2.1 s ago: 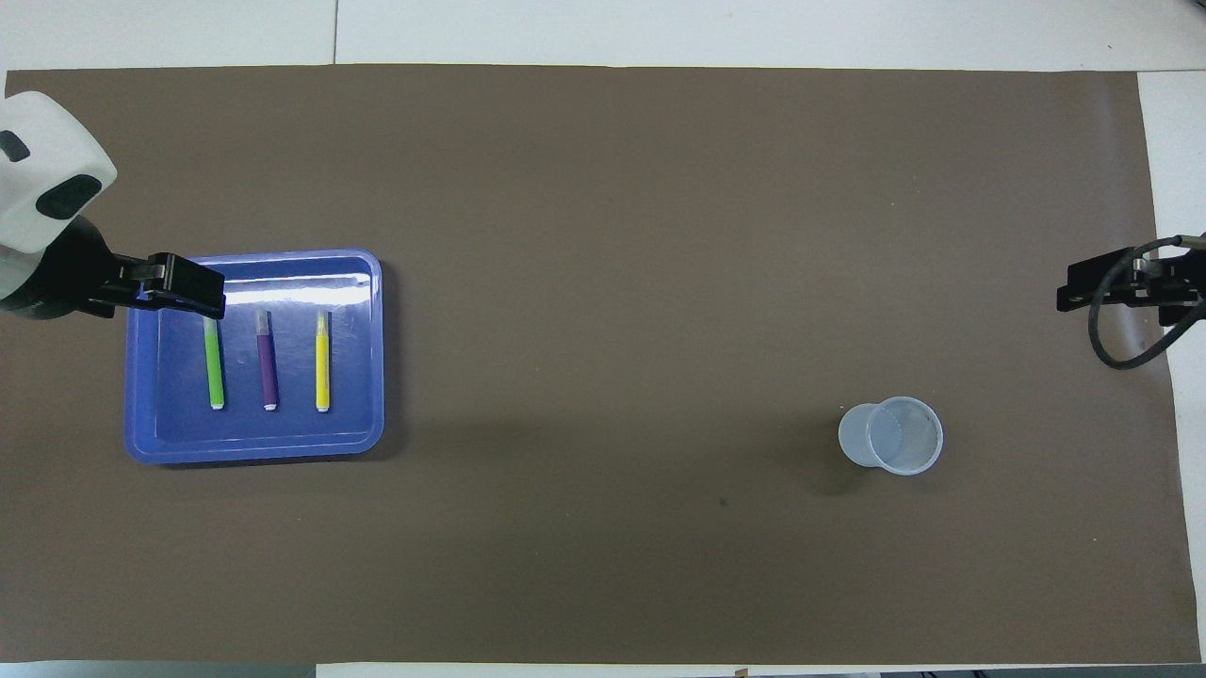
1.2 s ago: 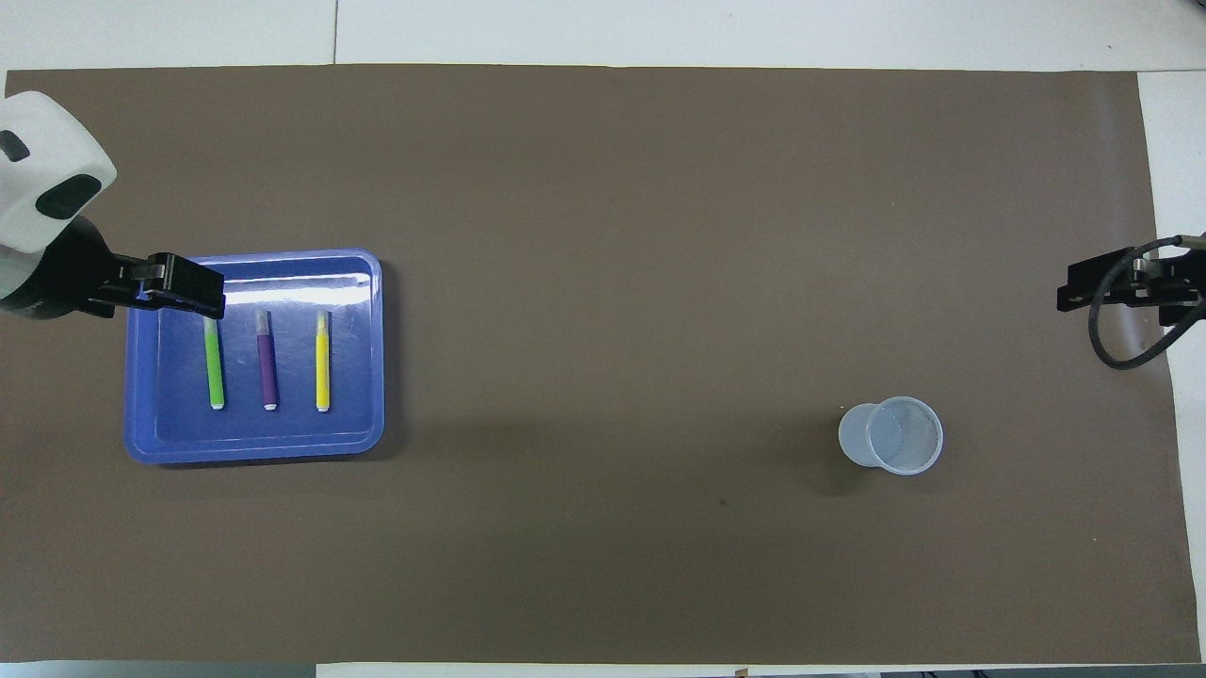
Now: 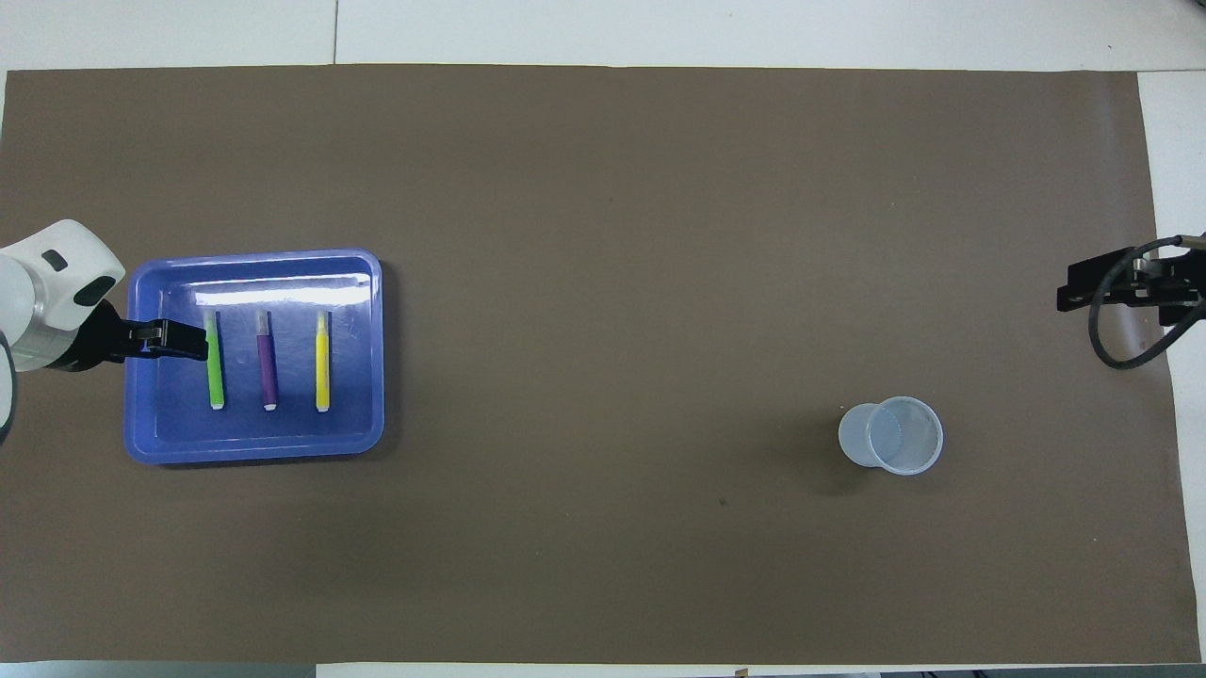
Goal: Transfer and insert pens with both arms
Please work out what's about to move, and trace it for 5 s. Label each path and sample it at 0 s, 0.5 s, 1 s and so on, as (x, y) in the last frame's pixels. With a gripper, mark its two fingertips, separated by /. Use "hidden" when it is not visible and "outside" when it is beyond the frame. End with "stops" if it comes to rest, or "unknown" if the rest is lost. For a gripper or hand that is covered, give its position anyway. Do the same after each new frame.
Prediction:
green pen: (215, 362) (215, 362) (215, 362) (215, 362) (215, 362) (215, 361) (212, 358) (203, 343) (202, 323) (279, 320) (380, 323)
robot's left gripper: (191, 351)/(109, 354) (222, 348)/(153, 348) (231, 366)/(175, 367) (232, 359)/(187, 359) (229, 355)/(194, 355) (229, 349)/(197, 349) (222, 344)/(204, 344) (218, 333)/(207, 333) (193, 310)/(180, 309) (262, 295)/(249, 301) (368, 304)/(359, 317)
robot's right gripper: (1162, 311)/(1065, 297) (1162, 311)/(1065, 297) (1162, 311)/(1065, 297) (1162, 311)/(1065, 297) (1162, 311)/(1065, 297) (1162, 311)/(1065, 297) (1162, 311)/(1065, 297) (1162, 311)/(1065, 297) (1142, 323)/(1045, 313) (1011, 325)/(938, 299) (865, 313)/(814, 249)

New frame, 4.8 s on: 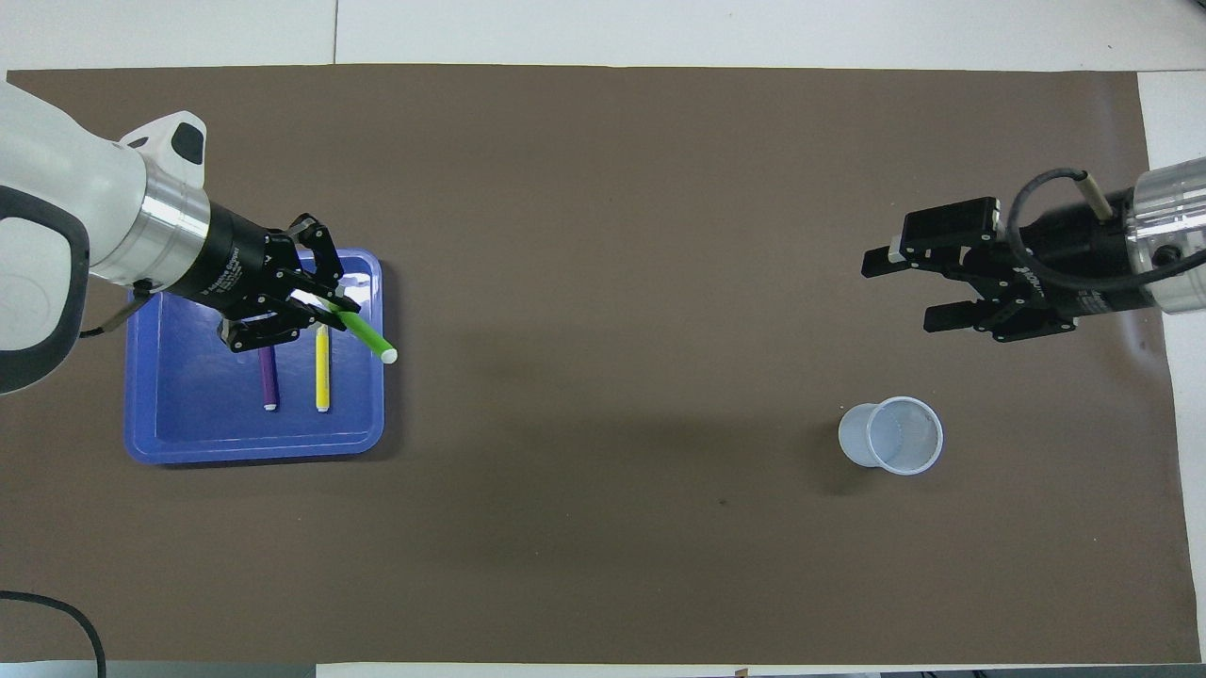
green pen: (350, 324) (426, 322) (520, 326) (554, 324) (556, 322) (556, 319) (554, 315) (554, 312) (556, 311) (586, 316) (698, 346)
robot's left gripper: (318, 303)/(307, 314) (451, 308)/(445, 324) (534, 324)/(533, 340) (540, 313)/(540, 329) (550, 312)/(550, 328) (551, 311)/(551, 327) (551, 304)/(551, 320) (551, 303)/(551, 319) (551, 301)/(552, 317) (552, 288)/(554, 317) (536, 249)/(534, 342)
robot's right gripper: (922, 316)/(864, 265) (778, 320)/(730, 249) (699, 343)/(648, 283) (627, 357)/(572, 311) (627, 344)/(578, 308) (617, 327)/(578, 296) (611, 327)/(574, 299) (611, 316)/(581, 291) (601, 305)/(589, 295) (609, 300)/(598, 291) (764, 337)/(751, 332)

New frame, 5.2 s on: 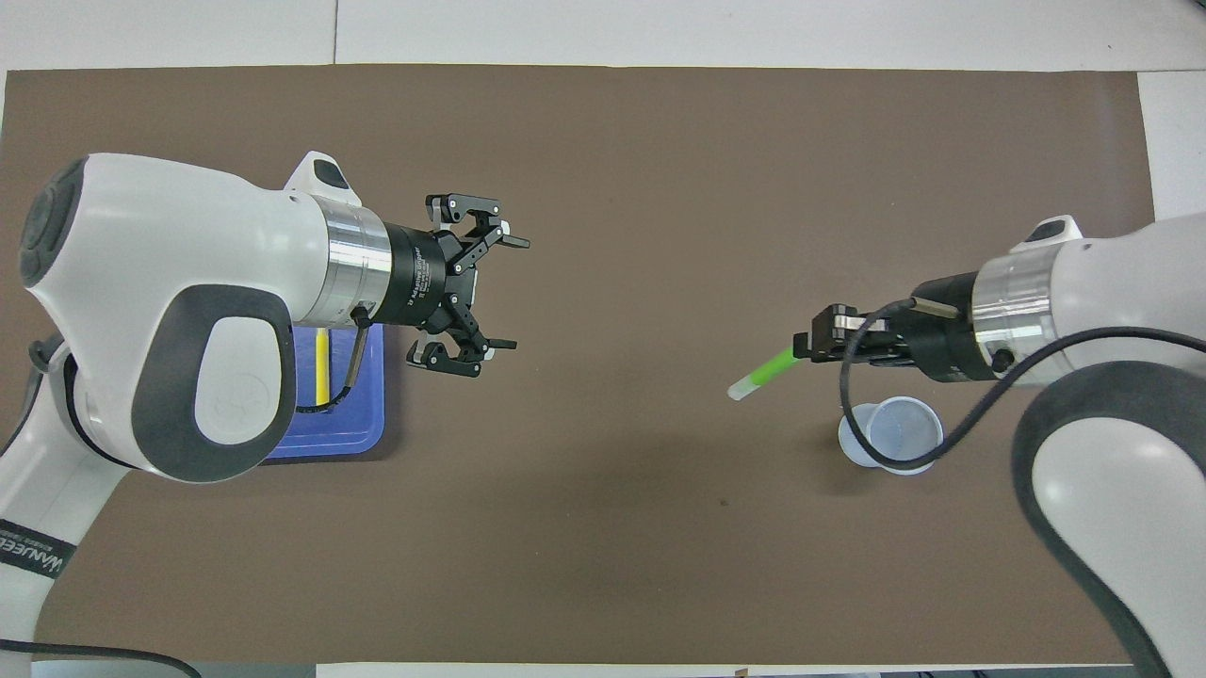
green pen: (773, 367) (929, 410) (937, 425) (914, 427) (890, 427) (889, 428) (889, 428) hidden hidden hidden hidden
robot's left gripper: (516, 244)/(506, 335) (486, 250)/(452, 331) (477, 265)/(429, 333) (460, 263)/(409, 326) (446, 271)/(385, 322) (330, 285)/(257, 302) (269, 312)/(201, 303) (273, 338)/(214, 327) (284, 352)/(236, 346) (279, 353)/(248, 352) (268, 352)/(257, 352)
robot's right gripper: (877, 360)/(862, 359) (968, 391)/(953, 395) (958, 392)/(943, 395) (944, 407)/(929, 409) (961, 390)/(893, 397) (877, 358)/(820, 335) (747, 355)/(700, 298) (662, 355)/(620, 287) (636, 368)/(593, 299) stops

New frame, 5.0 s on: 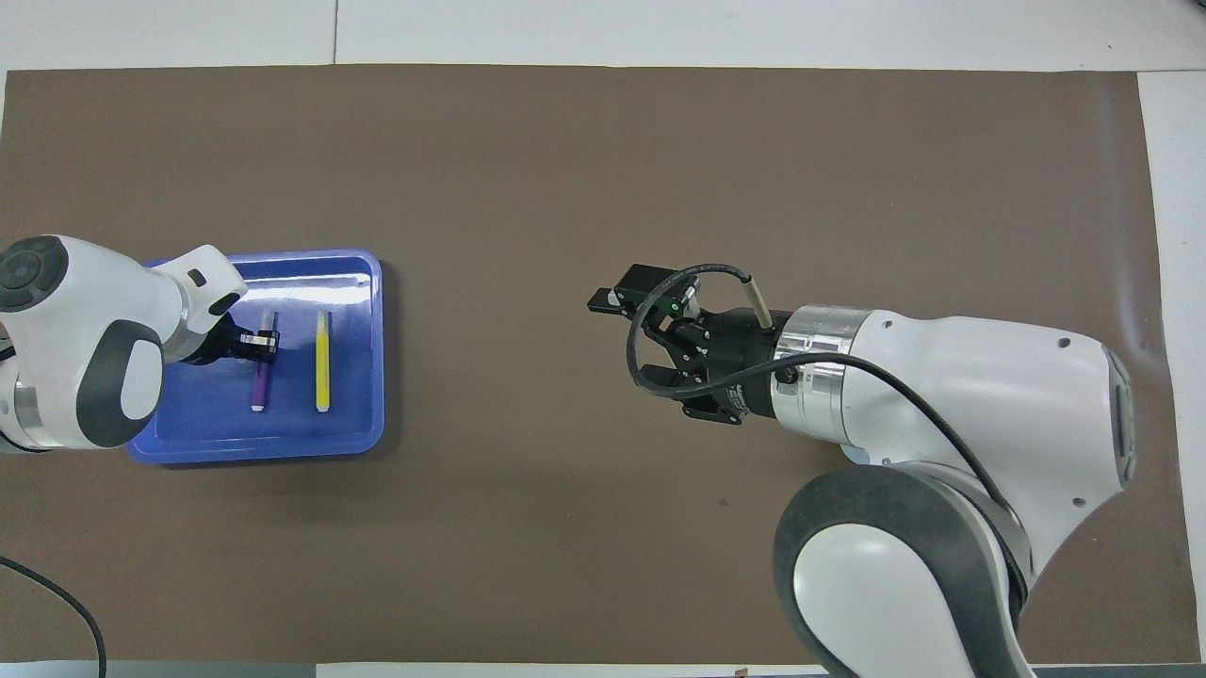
purple pen: (262, 362) (259, 346) (300, 320) (449, 317) (506, 328) (533, 349) (546, 360) (546, 360) (545, 357) (639, 366) (762, 379)
robot's left gripper: (268, 352)/(257, 352) (256, 338)/(245, 338) (295, 305)/(282, 309) (432, 300)/(424, 312) (509, 312)/(506, 327) (540, 343)/(537, 358) (545, 350)/(542, 365) (546, 350)/(543, 365) (544, 346)/(541, 361) (549, 336)/(543, 375) (518, 300)/(495, 384)
robot's right gripper: (636, 370)/(594, 301) (637, 370)/(594, 301) (637, 371)/(595, 302) (615, 363)/(572, 302) (606, 374)/(562, 317) (604, 371)/(563, 318) (595, 363)/(561, 320) (590, 360)/(561, 324) (579, 348)/(570, 337) (577, 351)/(567, 340) (724, 367)/(711, 362)

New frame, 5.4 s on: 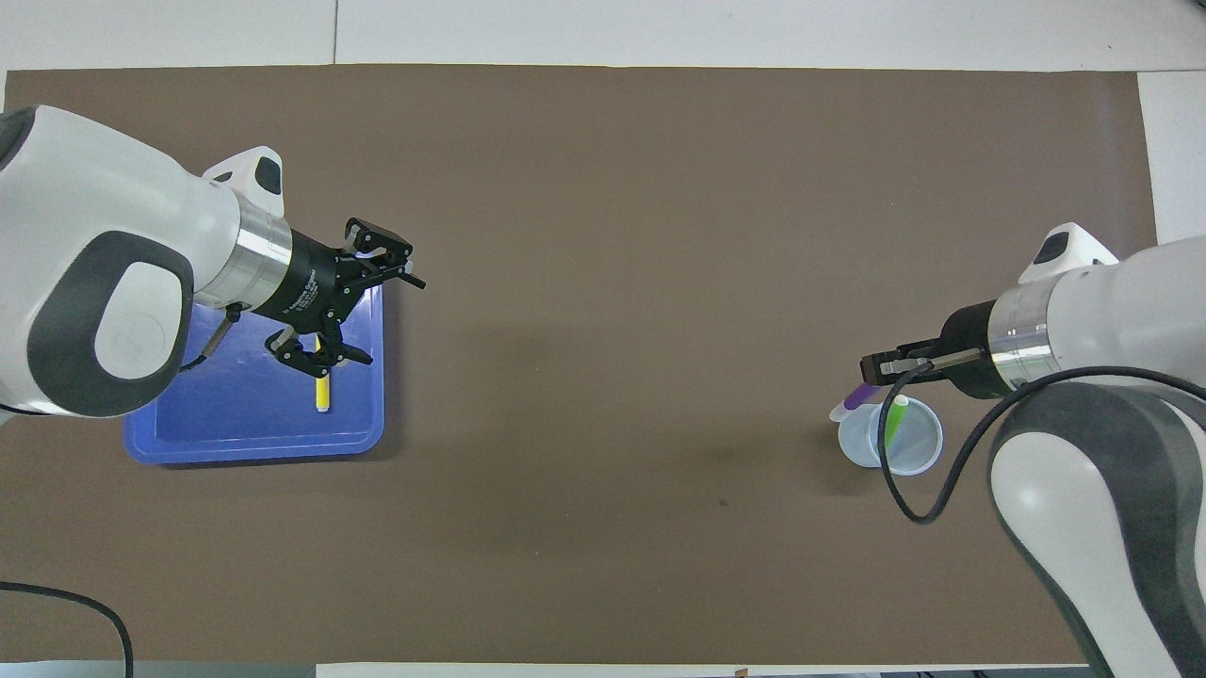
purple pen: (867, 390) (906, 413) (909, 427) (897, 425) (897, 424) (897, 424) (897, 424) hidden hidden hidden hidden
yellow pen: (322, 362) (322, 362) (322, 362) (322, 362) (322, 362) (322, 362) (317, 361) (313, 351) (373, 330) (471, 334) (554, 347)
robot's left gripper: (444, 286)/(405, 361) (354, 292)/(287, 329) (341, 338)/(273, 336) (339, 355)/(283, 347) (344, 360)/(297, 353) (341, 358)/(305, 353) (327, 357)/(315, 355) (316, 353)/(304, 352) (341, 318)/(329, 325) (472, 316)/(466, 331) (543, 330)/(541, 346)
robot's right gripper: (879, 366)/(865, 369) (928, 381)/(913, 386) (923, 400)/(909, 405) (953, 375)/(889, 395) (866, 355)/(797, 352) (746, 345)/(694, 293) (653, 351)/(615, 281) (651, 357)/(613, 288) (654, 356)/(611, 294) (628, 386)/(573, 341) (617, 382)/(567, 345)

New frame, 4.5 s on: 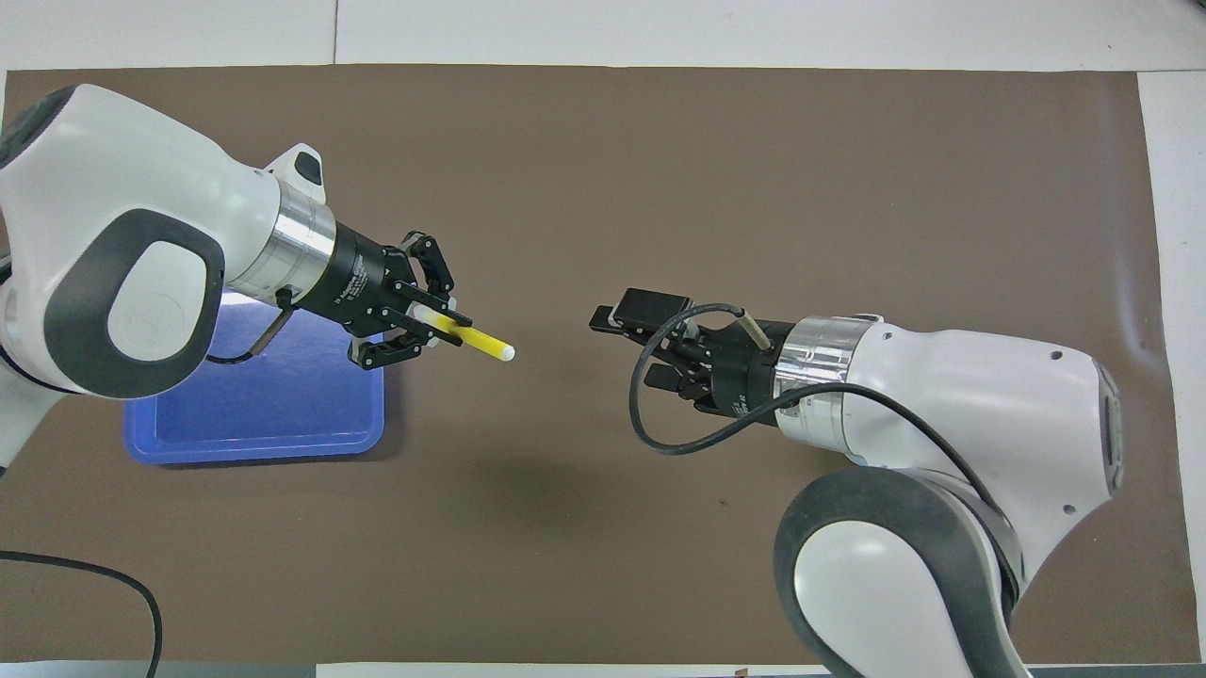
yellow pen: (464, 333) (554, 347) (557, 350) (558, 352) (558, 352) (558, 352) (558, 352) (592, 358) (719, 381) (845, 404) (904, 414)
robot's left gripper: (464, 319)/(457, 333) (540, 328)/(538, 344) (550, 336)/(548, 352) (551, 342)/(549, 358) (550, 342)/(549, 358) (550, 341)/(549, 357) (550, 340)/(548, 356) (550, 325)/(546, 368) (520, 309)/(504, 394) (434, 341)/(376, 404) (326, 328)/(237, 361)
robot's right gripper: (633, 382)/(579, 335) (615, 384)/(565, 347) (613, 370)/(574, 344) (608, 360)/(583, 342) (611, 354)/(586, 336) (609, 347)/(585, 329) (601, 341)/(591, 334) (624, 356)/(613, 350) (848, 364)/(835, 365) (939, 373)/(925, 377) (940, 385)/(927, 389)

